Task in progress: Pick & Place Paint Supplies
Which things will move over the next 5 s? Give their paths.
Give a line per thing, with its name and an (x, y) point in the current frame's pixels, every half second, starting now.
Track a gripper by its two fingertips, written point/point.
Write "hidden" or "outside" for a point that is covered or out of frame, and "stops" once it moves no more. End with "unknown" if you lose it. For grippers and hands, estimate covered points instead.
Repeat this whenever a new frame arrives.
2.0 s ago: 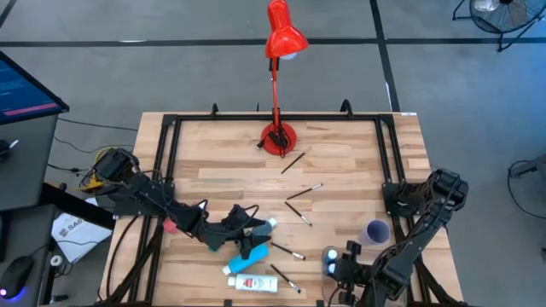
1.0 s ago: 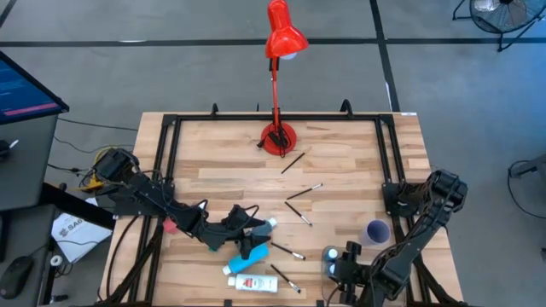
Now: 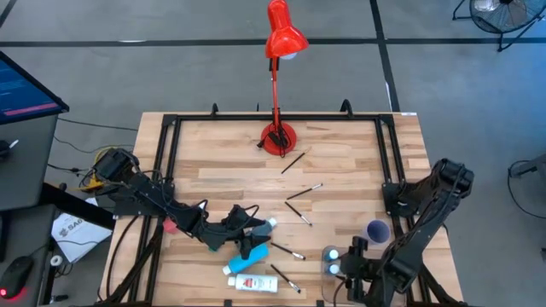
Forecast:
robot's left gripper: (266, 223)/(270, 237) (266, 223)/(270, 237) (266, 224)/(270, 237) (265, 227)/(269, 241) (260, 233)/(264, 246) (264, 253)/(259, 269) (279, 293)/outside (252, 248)/(258, 258) (224, 242)/(232, 246) (231, 231)/(239, 236) (235, 224)/(243, 229)
robot's right gripper: (336, 276)/(338, 259) (339, 276)/(340, 259) (335, 281)/(334, 263) (322, 275)/(321, 256) stops

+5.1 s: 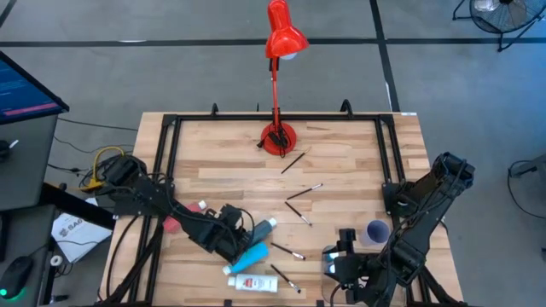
robot's left gripper: (236, 222)/(244, 227) (245, 202)/(253, 208) (250, 200)/(257, 206) (251, 197)/(259, 204) (252, 187)/(259, 194) (253, 163)/(261, 169) (267, 154)/(273, 161) (280, 144)/(285, 151) (291, 151)/(296, 158) (298, 153)/(303, 159) (295, 156)/(300, 162)
robot's right gripper: (325, 273)/(324, 254) (327, 271)/(326, 252) (310, 254)/(308, 236) (289, 230)/(285, 213) (305, 179)/(307, 164) (307, 175)/(310, 161) (307, 173)/(311, 159) (308, 172)/(311, 158) (308, 166)/(312, 153) stops

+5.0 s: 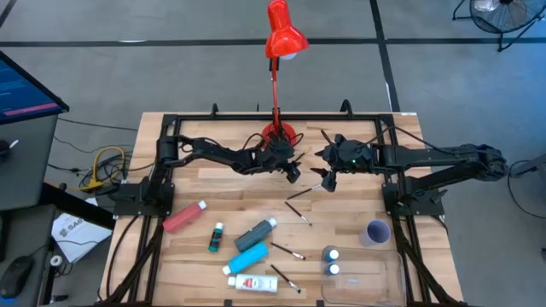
thin black paintbrush: (293, 163) (293, 163) (293, 163) hidden hidden hidden hidden (282, 178) (280, 179) (280, 183) (281, 184)
robot's left gripper: (295, 156)/(300, 162) (293, 156)/(298, 162) (294, 159)/(299, 165) (293, 158)/(299, 164) (297, 160)/(303, 166) (294, 167)/(297, 170) (293, 176)/(293, 176) (275, 186)/(275, 186) (265, 188)/(265, 188) (266, 193)/(266, 193) (268, 193)/(268, 193)
robot's right gripper: (310, 168)/(314, 155) (310, 168)/(314, 155) (310, 168)/(314, 155) (310, 170)/(314, 156) (312, 171)/(315, 157) (313, 172)/(317, 158) (316, 173)/(320, 160) (315, 173)/(318, 160) (299, 185)/(300, 172) (295, 186)/(294, 173) (293, 185)/(293, 174)

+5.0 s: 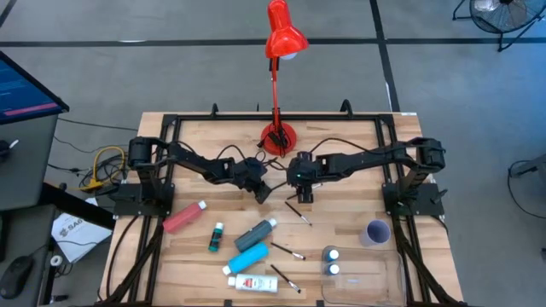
robot's right gripper: (293, 185)/(293, 174) (294, 190)/(293, 181) (295, 190)/(294, 182) (295, 188)/(295, 184) stops

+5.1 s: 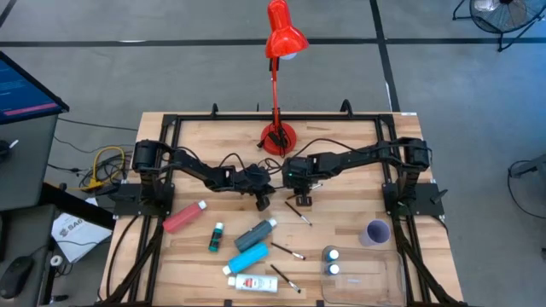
thin black paintbrush: (282, 187) (282, 187) (283, 188) (283, 189) (283, 189) (283, 188) (284, 187) (284, 185) (290, 185) (300, 186) (337, 199)
robot's left gripper: (272, 192)/(272, 192) (273, 193)/(273, 193) (274, 193)/(274, 193) (276, 193)/(276, 193) (277, 192)/(277, 192) (278, 191)/(278, 191) (277, 189)/(278, 191) (275, 182)/(279, 190) (263, 179)/(267, 188) stops
robot's right gripper: (293, 190)/(292, 186) (290, 192)/(290, 183) (290, 191)/(290, 183) (292, 192)/(291, 183) (292, 191)/(291, 184) (293, 188)/(293, 187) (296, 188)/(296, 188) (302, 185)/(302, 185) (319, 182)/(319, 182) (326, 189)/(326, 189) (350, 204)/(350, 204)

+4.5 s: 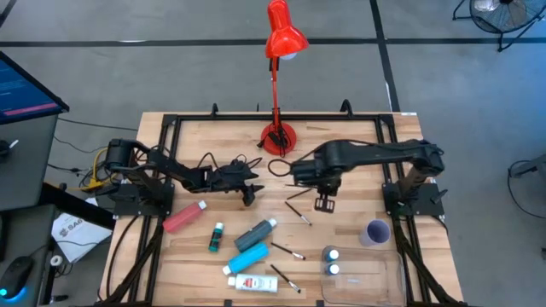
thin black paintbrush: (301, 186) (340, 200) (378, 215) (398, 225) (396, 229) (395, 233) (392, 233) (389, 232) (386, 232) (383, 233) (378, 232)
robot's left gripper: (259, 177)/(263, 186) (259, 177)/(264, 186) (260, 179)/(265, 188) (261, 185)/(265, 194) (261, 191)/(265, 200) stops
robot's right gripper: (327, 190)/(327, 190) (354, 205)/(354, 205) (393, 225)/(393, 225) (444, 236)/(444, 236) (440, 244)/(440, 244) (429, 247)/(429, 247) (411, 247)/(411, 247) (411, 247)/(411, 247) (416, 248)/(416, 248) (415, 248)/(415, 248) (410, 249)/(410, 249)

